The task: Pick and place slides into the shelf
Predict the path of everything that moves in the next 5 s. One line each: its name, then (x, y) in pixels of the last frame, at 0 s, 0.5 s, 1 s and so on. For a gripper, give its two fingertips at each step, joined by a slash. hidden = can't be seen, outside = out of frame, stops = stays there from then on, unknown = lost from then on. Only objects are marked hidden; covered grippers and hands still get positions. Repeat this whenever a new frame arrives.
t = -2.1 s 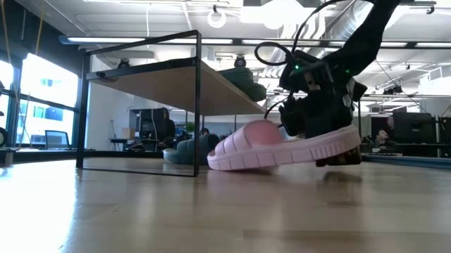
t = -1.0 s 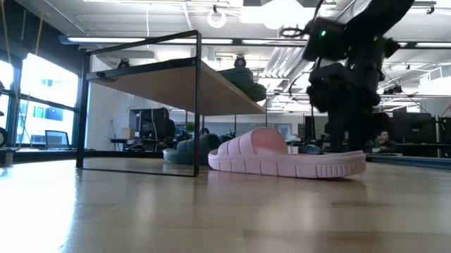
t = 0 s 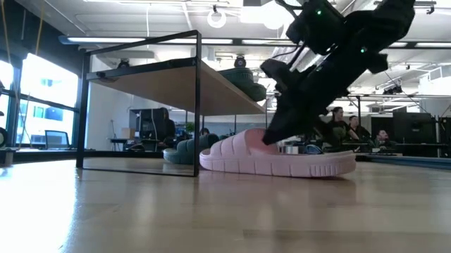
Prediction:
pink slide sandal: (276, 156) (236, 156) (231, 155) (226, 155) (226, 155) (211, 155) (201, 154) (197, 154) stops
robot's right gripper: (264, 142)/(264, 142) (219, 133)/(219, 133) (220, 142)/(220, 142) (291, 106)/(291, 106) (290, 154)/(290, 154) (279, 165)/(279, 165) (261, 162)/(261, 162) (292, 158)/(292, 158) (275, 167)/(275, 167) (260, 163)/(260, 163) (247, 157)/(247, 157)

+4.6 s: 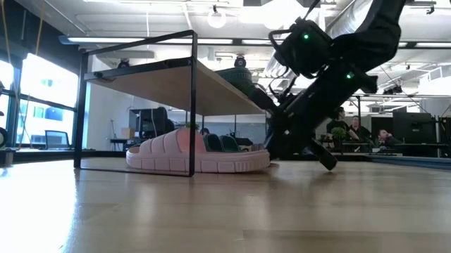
robot's right gripper: (256, 162)/(256, 162) (244, 156)/(244, 156) (242, 154)/(242, 154) (267, 110)/(267, 110) (287, 49)/(287, 49) (314, 34)/(314, 34) (317, 30)/(317, 30) (333, 36)/(333, 36) (339, 36)/(339, 36) stops

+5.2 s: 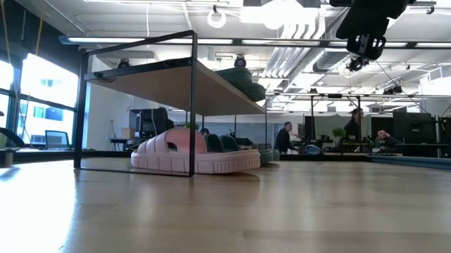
robot's right gripper: (339, 36)/(339, 36) (339, 36)/(339, 36) (340, 37)/(340, 37) (340, 38)/(340, 38) (327, 16)/(327, 16) outside outside outside outside outside outside

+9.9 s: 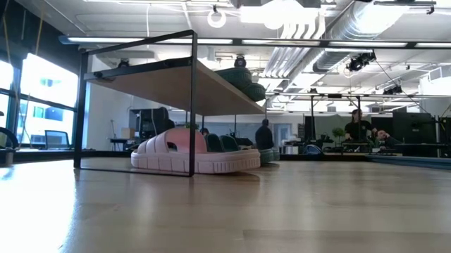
pink slide sandal: hidden hidden hidden (281, 55) (276, 97) (259, 112) (260, 112) (259, 112) (243, 121) (260, 105) (285, 84)
robot's left gripper: outside outside outside (250, 3)/(250, 3) (239, 47)/(239, 47) (230, 57)/(230, 57) (232, 59)/(232, 59) (234, 61)/(234, 61) (236, 59)/(229, 59) (254, 59)/(202, 54) outside
robot's right gripper: outside outside outside (347, 6)/(353, 37) (312, 12)/(324, 47) (288, 6)/(300, 45) (294, 12)/(307, 53) (282, 33)/(293, 60) (276, 48)/(278, 53) (276, 49)/(277, 53) (290, 51)/(291, 55)

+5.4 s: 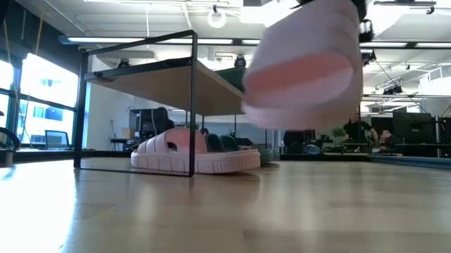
pink slide sandal: (195, 154) (195, 154) (195, 154) (195, 154) (195, 154) (190, 154) (185, 154) (179, 154) (158, 153) (151, 153) (151, 153)
pink slide sandal: (306, 67) (313, 87) (319, 107) (307, 124) (303, 134) (294, 140) (285, 145) (276, 150) (253, 149) (245, 149) (244, 151)
robot's right gripper: (323, 24)/(324, 27) (358, 16)/(360, 17) (365, 68)/(367, 70) (355, 99)/(357, 101) (348, 113)/(350, 114) (343, 132)/(345, 134) (343, 141)/(345, 143) (330, 150)/(331, 152) (309, 152)/(311, 154) (298, 153)/(302, 158) (288, 147)/(300, 163)

